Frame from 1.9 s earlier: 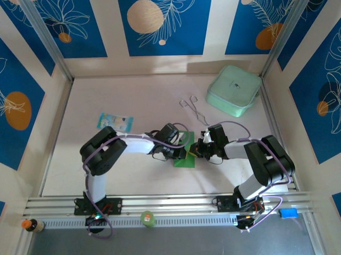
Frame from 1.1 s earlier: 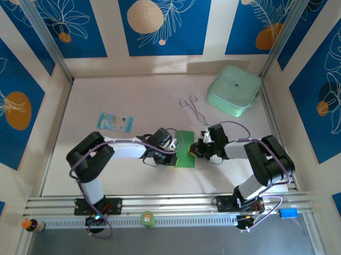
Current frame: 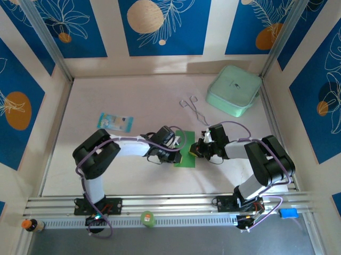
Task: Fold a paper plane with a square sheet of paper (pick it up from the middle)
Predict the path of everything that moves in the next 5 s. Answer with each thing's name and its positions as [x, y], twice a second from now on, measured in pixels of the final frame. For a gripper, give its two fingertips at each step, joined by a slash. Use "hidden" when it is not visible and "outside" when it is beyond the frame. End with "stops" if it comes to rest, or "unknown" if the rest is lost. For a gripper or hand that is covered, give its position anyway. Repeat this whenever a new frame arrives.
robot's left gripper: [180, 162]/[180, 162] [176, 165]/[176, 165] [179, 159]/[179, 159] [178, 161]/[178, 161] [178, 161]/[179, 161] [179, 164]/[180, 164] [184, 153]/[185, 153] [180, 157]/[180, 157] stops
robot's right gripper: [190, 151]/[190, 151] [190, 151]/[190, 151] [190, 151]/[190, 151] [190, 148]/[190, 148] [191, 150]/[191, 150] [197, 144]/[197, 144] [194, 157]/[198, 159] [193, 161]/[198, 164] [191, 162]/[197, 166] [188, 154]/[194, 158] [189, 149]/[193, 153]

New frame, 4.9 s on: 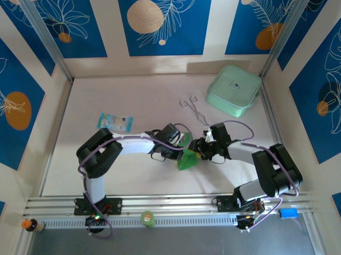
green sheet of paper: [186, 151] [186, 151] [188, 149] [191, 142] [199, 143] [188, 145] [178, 147] stops
robot's left gripper: [180, 157]/[181, 157] [180, 157]/[181, 157] [176, 150]/[180, 151] [160, 135]/[168, 137] [133, 136]/[146, 135] [119, 135]/[129, 133] [129, 139]/[139, 138] [157, 147]/[165, 146] [162, 150]/[170, 149] [163, 151]/[171, 150] [165, 152]/[171, 151]
robot's right gripper: [188, 149]/[193, 153] [190, 149]/[192, 151] [193, 147]/[193, 148] [195, 141]/[195, 142] [200, 139]/[200, 139] [177, 143]/[180, 142] [172, 139]/[178, 140] [187, 148]/[187, 148] [182, 149]/[182, 149] stops

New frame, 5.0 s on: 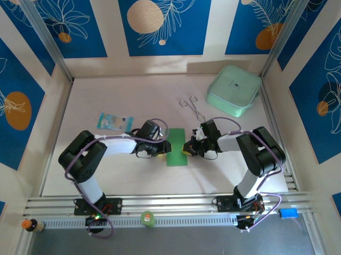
robot's right gripper: [182, 151]/[183, 151] [183, 151]/[183, 151] [183, 151]/[183, 151] [183, 151]/[183, 152] [181, 144]/[186, 145] [172, 164]/[178, 156] [168, 166]/[173, 156] [167, 163]/[171, 155] [169, 160]/[172, 155] [171, 161]/[174, 157] [172, 160]/[174, 158]

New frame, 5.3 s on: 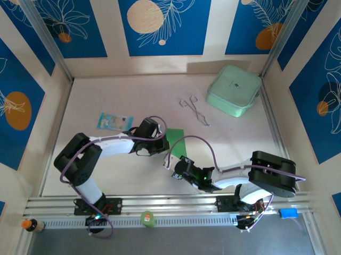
green sheet of paper: [177, 147] [175, 148] [173, 149] [172, 152] stops
robot's left gripper: [169, 148]/[169, 148] [162, 148]/[169, 145] [155, 143]/[163, 141] [163, 141]/[166, 140] [169, 144]/[170, 144] stops
robot's right gripper: [173, 160]/[174, 159] [175, 160]/[175, 160] [173, 161]/[173, 161] [168, 164]/[168, 164] [167, 163]/[167, 163] [168, 163]/[168, 163] [172, 160]/[172, 160] [176, 160]/[176, 160] stops

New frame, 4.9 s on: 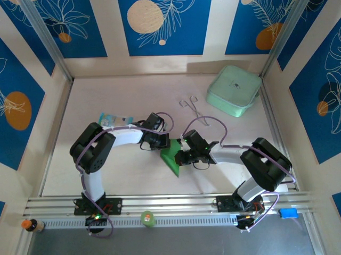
robot's left gripper: [169, 147]/[169, 147] [169, 146]/[169, 146] [169, 146]/[169, 146] [169, 146]/[169, 146] [166, 143]/[168, 143] [165, 146]/[166, 146] [170, 154]/[170, 153] [171, 157]/[171, 157] [170, 159]/[170, 159] stops

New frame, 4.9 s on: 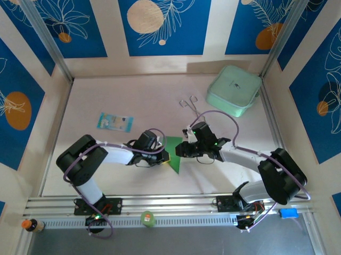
robot's right gripper: [176, 152]/[178, 152] [169, 164]/[170, 164] [171, 165]/[171, 165] [174, 167]/[174, 167] [177, 168]/[178, 168] [172, 162]/[172, 162] [175, 168]/[175, 168] [182, 173]/[182, 173] [176, 160]/[176, 161] [173, 161]/[173, 161] [175, 165]/[175, 165]

